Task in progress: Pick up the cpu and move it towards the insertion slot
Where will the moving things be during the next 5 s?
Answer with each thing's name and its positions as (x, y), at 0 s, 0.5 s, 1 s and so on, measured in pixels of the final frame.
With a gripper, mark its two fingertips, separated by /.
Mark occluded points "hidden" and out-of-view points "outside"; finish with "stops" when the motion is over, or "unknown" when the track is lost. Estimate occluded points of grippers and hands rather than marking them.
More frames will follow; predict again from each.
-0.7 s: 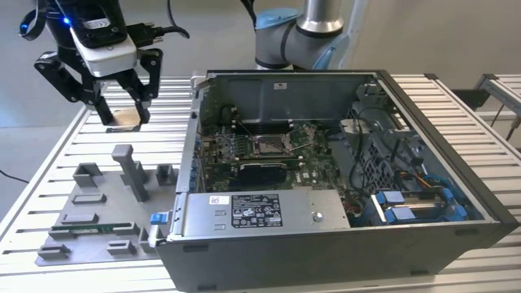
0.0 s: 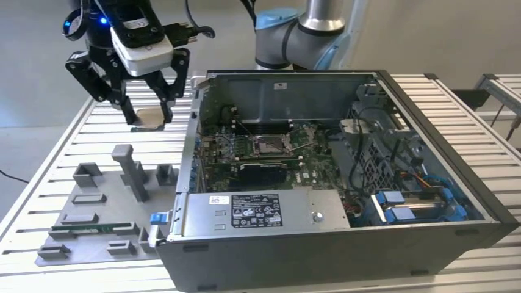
square silver CPU: (149, 119) (165, 118) (181, 118) (197, 117) (213, 117) (228, 116) (243, 116) (259, 115) (272, 115) (277, 113) (282, 112)
gripper: (153, 121)/(153, 121) (168, 121)/(168, 121) (184, 121)/(184, 121) (199, 121)/(199, 121) (215, 121)/(215, 121) (230, 121)/(230, 121) (244, 121)/(244, 121) (259, 121)/(259, 121) (273, 121)/(273, 121) (286, 120)/(286, 120) (291, 118)/(291, 118)

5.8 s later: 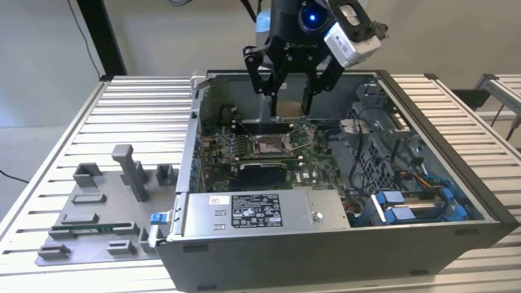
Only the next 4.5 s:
square silver CPU: (290, 110) (288, 107) (285, 103) (282, 98) (280, 92) (278, 87) (278, 85) (277, 82) (277, 80) (276, 77)
gripper: (291, 117)/(291, 117) (291, 115)/(291, 115) (288, 110)/(288, 110) (284, 103)/(284, 103) (281, 97)/(281, 97) (279, 92)/(279, 92) (278, 90)/(278, 90) (278, 88)/(278, 88) (278, 85)/(278, 85) (277, 81)/(277, 81)

